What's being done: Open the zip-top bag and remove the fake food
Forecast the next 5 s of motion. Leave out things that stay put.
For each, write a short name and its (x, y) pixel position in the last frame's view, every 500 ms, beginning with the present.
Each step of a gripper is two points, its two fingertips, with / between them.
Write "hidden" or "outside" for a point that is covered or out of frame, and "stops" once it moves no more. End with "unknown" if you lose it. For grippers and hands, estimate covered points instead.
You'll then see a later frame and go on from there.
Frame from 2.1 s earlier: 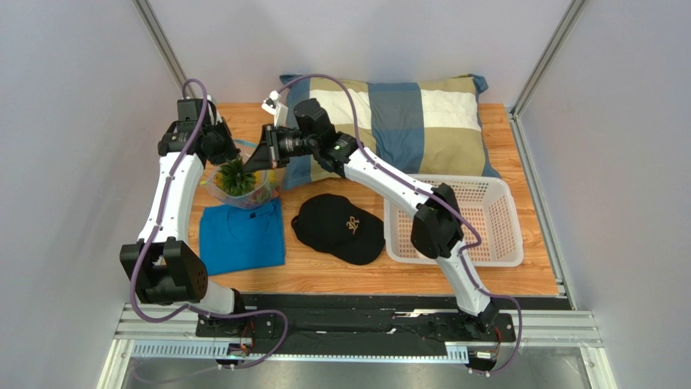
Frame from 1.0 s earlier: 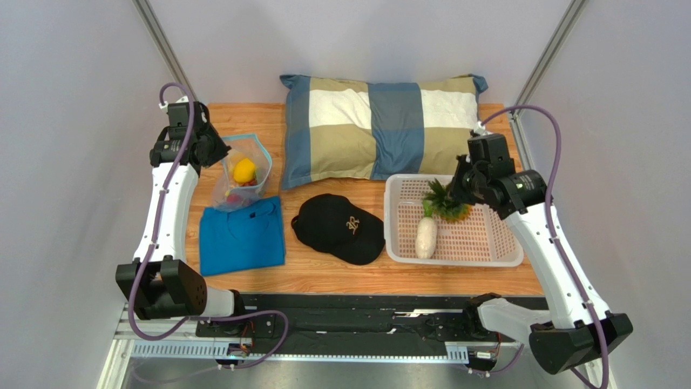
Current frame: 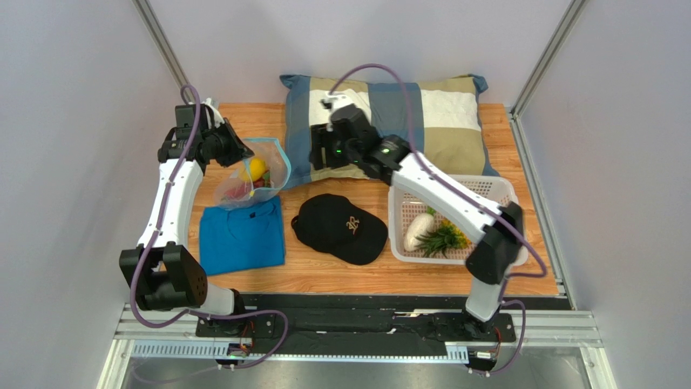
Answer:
red toy grapes: (257, 185) (259, 186) (257, 191) (257, 191) (257, 189) (257, 180) (260, 176) (273, 171) (393, 189) (417, 201) (416, 206)
yellow toy lemon: (254, 169) (261, 169) (262, 170) (261, 172) hidden (262, 163) (268, 168) (258, 172) (260, 172) (261, 172) (264, 179)
robot's left gripper: (252, 152)/(252, 152) (259, 152)/(259, 152) (260, 159)/(260, 159) (261, 160)/(261, 160) (262, 162)/(262, 162) (255, 163)/(255, 163) (250, 164)/(250, 164) (243, 163)/(243, 163) (249, 172)/(249, 172) (252, 171)/(252, 171) (254, 167)/(254, 167)
robot's right gripper: (310, 160)/(329, 155) (260, 173)/(264, 171) (268, 186)/(278, 181) (267, 189)/(285, 180) (271, 189)/(274, 188) (270, 184)/(271, 184) (266, 170)/(267, 170) (280, 163)/(280, 163) (415, 183)/(416, 183) (416, 199)/(440, 200) (320, 166)/(341, 160)

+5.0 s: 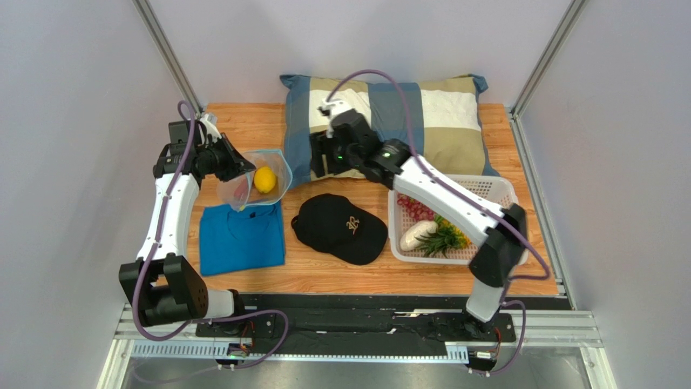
clear zip-top bag: (256, 179) (258, 180) (254, 182) (251, 186) (256, 182) (256, 179) (258, 180) (260, 181) (267, 182) (268, 190) (266, 188)
yellow toy lemon: (265, 179) (269, 185) (267, 185) hidden (260, 177) (258, 179) (262, 188) (265, 190) (273, 184) (277, 191) (276, 190)
red toy chili pepper: (242, 188) (253, 186) (245, 190) (241, 193) (243, 190) (242, 189) (242, 194) (243, 195) (251, 200) (253, 208) (251, 208)
robot's left gripper: (254, 167)/(254, 167) (254, 163)/(254, 163) (261, 164)/(261, 164) (262, 173)/(271, 166) (239, 136)/(239, 136) (254, 160)/(254, 160) (270, 179)/(270, 179) (254, 167)/(265, 160) (253, 137)/(273, 126) (264, 151)/(278, 145) (264, 154)/(264, 154)
robot's right gripper: (312, 167)/(332, 160) (261, 182)/(269, 178) (262, 184)/(282, 176) (256, 193)/(278, 186) (259, 192)/(280, 188) (253, 184)/(273, 182) (255, 185)/(275, 185) (257, 187)/(273, 187) (263, 178)/(282, 178) (267, 186)/(286, 185) (267, 187)/(286, 186)

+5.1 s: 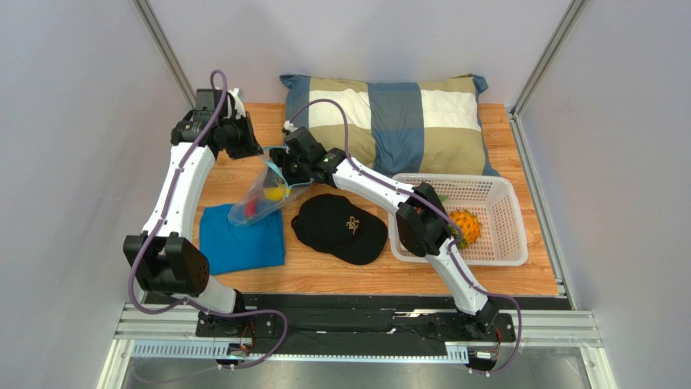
clear zip-top bag: (266, 188) (266, 168) (266, 158) (261, 149) (259, 163) (263, 166) (265, 169) (263, 172) (262, 174) stops
yellow toy lemon: (275, 190) (260, 156) (274, 134) (345, 152) (421, 201) (412, 216) (409, 217) (409, 217) (409, 217) (409, 217) hidden
red toy chili pepper: (250, 207) (260, 187) (264, 176) (258, 163) (245, 184) (245, 187) (245, 188) stops
robot's left gripper: (261, 151)/(261, 151) (241, 123)/(241, 123) (247, 114)/(247, 114) (238, 118)/(238, 118) (239, 135)/(239, 135) (249, 137)/(249, 137) (255, 142)/(255, 142) (259, 141)/(259, 141) (246, 141)/(256, 135) (232, 178)/(233, 178) (235, 191)/(235, 191)
robot's right gripper: (266, 186)/(285, 186) (251, 146)/(270, 149) (250, 112)/(269, 119) (343, 134)/(365, 138) (411, 195)/(432, 201) (406, 199)/(436, 206) (322, 158)/(339, 158) (267, 167)/(269, 166) (263, 178)/(264, 178) (259, 177)/(261, 177) (257, 186)/(258, 187)

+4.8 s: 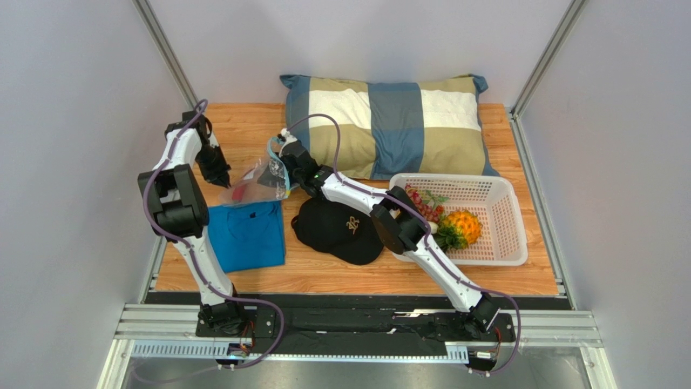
clear zip-top bag: (260, 178) (264, 180) (266, 182) (268, 182) (277, 156) (278, 153) (276, 158) (275, 166) (275, 163) (273, 161) (265, 170)
red toy chili pepper: (241, 192) (247, 192) (251, 192) (254, 192) (262, 168) (264, 165) (265, 171) (273, 164) (278, 155) (278, 156) (273, 165)
robot's left gripper: (230, 186)/(230, 186) (247, 189)/(247, 189) (254, 183)/(254, 183) (241, 179)/(249, 175) (223, 181)/(241, 162) (245, 171)/(250, 158) (247, 164)/(247, 164) (208, 159)/(208, 159) (223, 183)/(236, 161) (241, 157)/(263, 151) (257, 155)/(266, 152)
robot's right gripper: (258, 182)/(260, 183) (251, 189)/(256, 189) (245, 189)/(258, 192) (251, 190)/(257, 191) (253, 162)/(259, 165) (252, 160)/(257, 164) (250, 164)/(255, 169) (264, 176)/(270, 179) (267, 165)/(272, 168) (264, 166)/(269, 170) (258, 174)/(263, 178)

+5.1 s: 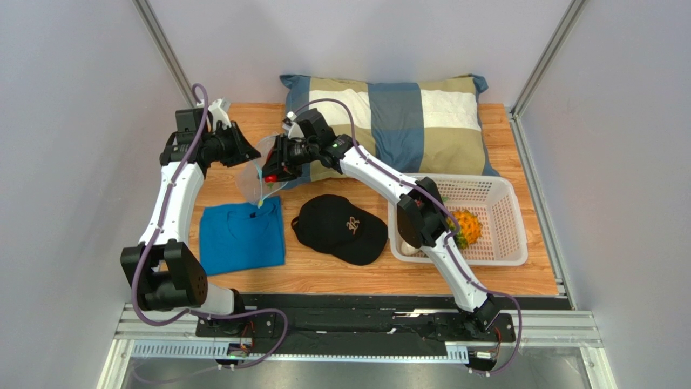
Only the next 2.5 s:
clear zip-top bag: (262, 172) (250, 161) (236, 158) (223, 168) (223, 168) hidden
red toy chili pepper: (272, 168) (276, 181) (335, 192) (435, 209) (440, 214) (449, 211)
robot's left gripper: (259, 155)/(260, 154) (241, 154)/(241, 154) (217, 129)/(217, 129) (212, 150)/(236, 140) (239, 141)/(268, 130) (268, 165)/(294, 172)
robot's right gripper: (259, 177)/(265, 181) (263, 198)/(268, 202) (337, 201)/(344, 202) (422, 216)/(430, 219) (419, 218)/(446, 225) (447, 175)/(480, 187)

